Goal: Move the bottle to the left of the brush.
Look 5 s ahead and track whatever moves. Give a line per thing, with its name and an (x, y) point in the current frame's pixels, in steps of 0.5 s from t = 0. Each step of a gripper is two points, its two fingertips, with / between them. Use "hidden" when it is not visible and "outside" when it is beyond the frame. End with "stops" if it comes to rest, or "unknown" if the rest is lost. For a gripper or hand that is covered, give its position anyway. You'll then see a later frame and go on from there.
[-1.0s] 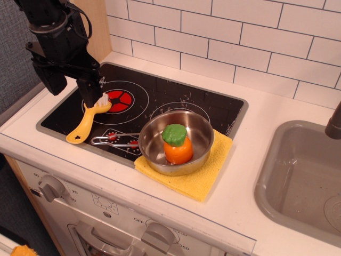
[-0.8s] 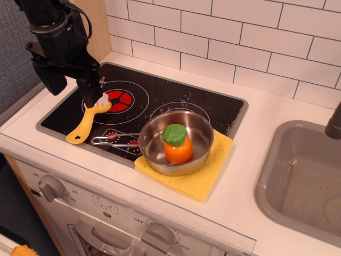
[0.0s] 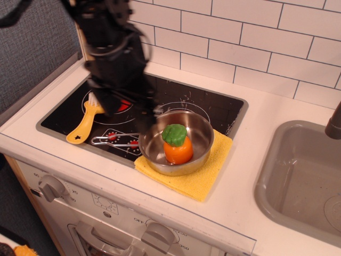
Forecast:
orange toy bottle with green top: (177, 145) (176, 144) (174, 143) (156, 107) (84, 61) (43, 89) (43, 107) (43, 111) (52, 109) (61, 108) (66, 109)
black robot gripper: (110, 113)/(146, 130) (140, 127)/(173, 144) (155, 143)/(182, 158) (138, 108)/(163, 120) (65, 67)/(94, 73) (27, 96)/(53, 100) (27, 112)/(52, 116) (27, 117)/(52, 122) (35, 114)/(60, 119) (39, 103)/(67, 109) (34, 85)/(69, 93)

